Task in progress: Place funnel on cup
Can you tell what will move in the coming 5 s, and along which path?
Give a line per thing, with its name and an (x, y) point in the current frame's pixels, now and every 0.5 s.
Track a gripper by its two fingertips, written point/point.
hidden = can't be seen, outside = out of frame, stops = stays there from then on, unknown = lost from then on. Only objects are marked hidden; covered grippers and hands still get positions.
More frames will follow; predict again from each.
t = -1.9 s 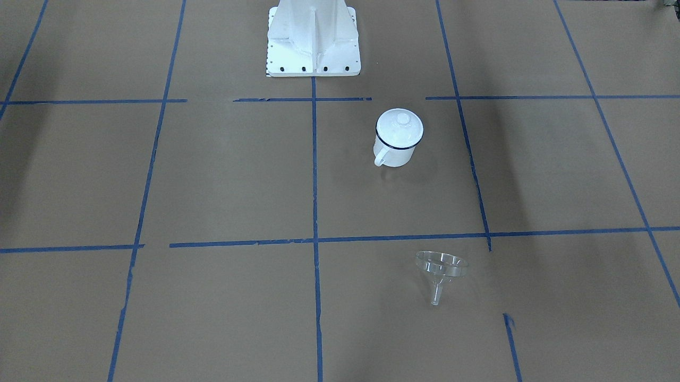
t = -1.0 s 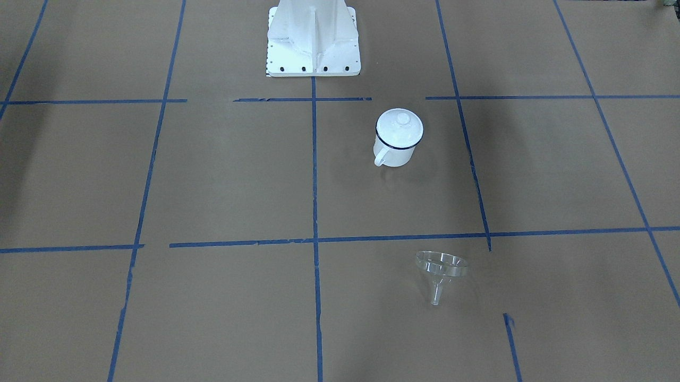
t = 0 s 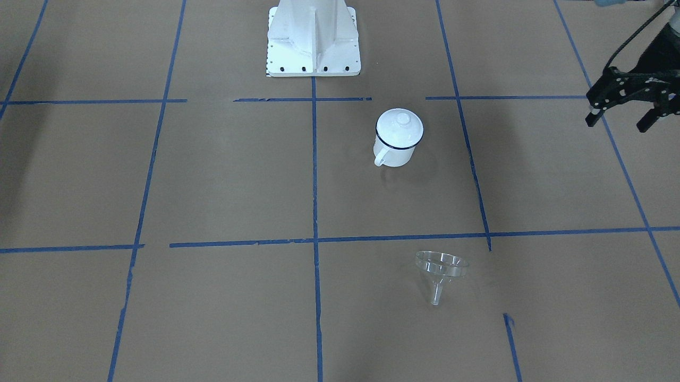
robot's left gripper: (640, 130)/(592, 124) (555, 127)/(510, 120) (499, 129)/(457, 123) (443, 117)/(404, 118) (428, 118)/(392, 121) (419, 116)/(388, 118) (416, 118)/(389, 120) (413, 120)/(391, 121) (413, 120)/(392, 121) (414, 121)/(395, 122) (411, 118)/(397, 119)

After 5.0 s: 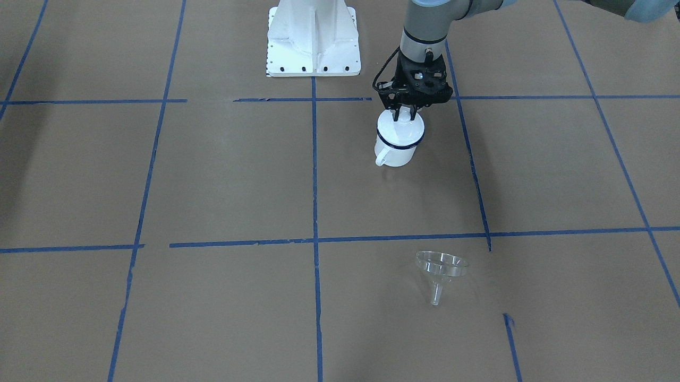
white round lid: (401, 125) (412, 121) (448, 132) (459, 152) (461, 166) (460, 168) (458, 170) (458, 170) (458, 170) (458, 170) hidden
robot's left gripper: (411, 119)/(397, 119) (421, 112)/(406, 113) (461, 122)/(445, 123) (473, 147)/(458, 147) (474, 160)/(460, 161) (471, 160)/(457, 160) (468, 160)/(454, 160) (472, 152)/(436, 151) (457, 154)/(422, 157) (441, 187)/(417, 202) (437, 226)/(420, 246)

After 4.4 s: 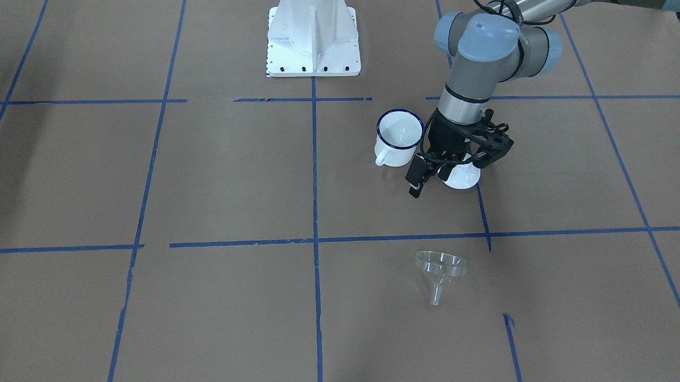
clear funnel: (441, 271) (441, 271) (441, 271) (442, 270) (446, 269) (460, 236) (473, 181) (453, 132) (435, 109) (419, 108) (408, 109)
robot's left gripper: (442, 180)/(416, 194) (437, 222)/(420, 242) (443, 244)/(428, 265) (443, 260)/(429, 279) (439, 273)/(433, 282) (448, 263)/(447, 264) (466, 183)/(465, 184) (448, 131)/(446, 131) (402, 109)/(400, 110) (392, 110)/(390, 111) (388, 117)/(386, 118)

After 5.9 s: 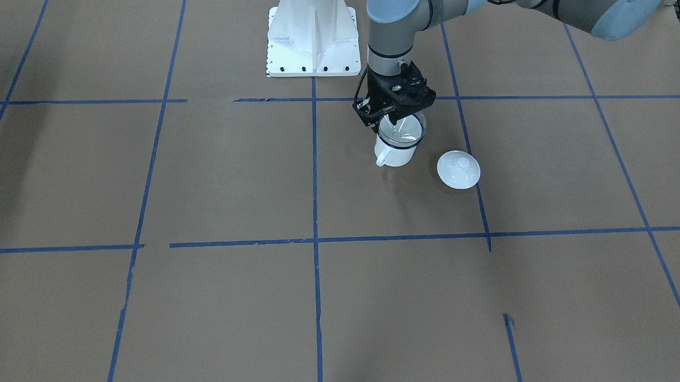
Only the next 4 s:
robot's left gripper: (393, 124)/(377, 131) (401, 113)/(365, 125) (430, 128)/(388, 134) (578, 174)/(526, 174) outside/(678, 197) outside outside outside outside

